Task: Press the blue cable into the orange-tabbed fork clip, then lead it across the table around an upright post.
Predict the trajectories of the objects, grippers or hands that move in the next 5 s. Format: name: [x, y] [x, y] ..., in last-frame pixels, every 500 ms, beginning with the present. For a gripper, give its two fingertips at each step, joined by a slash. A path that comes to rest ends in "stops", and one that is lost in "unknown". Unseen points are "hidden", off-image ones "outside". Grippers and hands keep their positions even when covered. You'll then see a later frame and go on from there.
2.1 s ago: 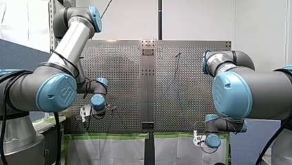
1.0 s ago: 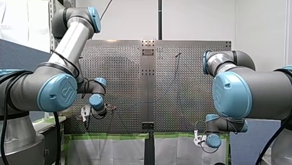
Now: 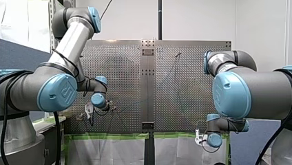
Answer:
left gripper: [107, 106]/[109, 107] [106, 106]/[109, 107] [104, 107]/[109, 108] [105, 105]/[111, 106] [106, 102]/[113, 104] [107, 102]/[114, 103] [108, 104]/[115, 106] [109, 107]/[116, 108] [110, 112]/[117, 113] stops

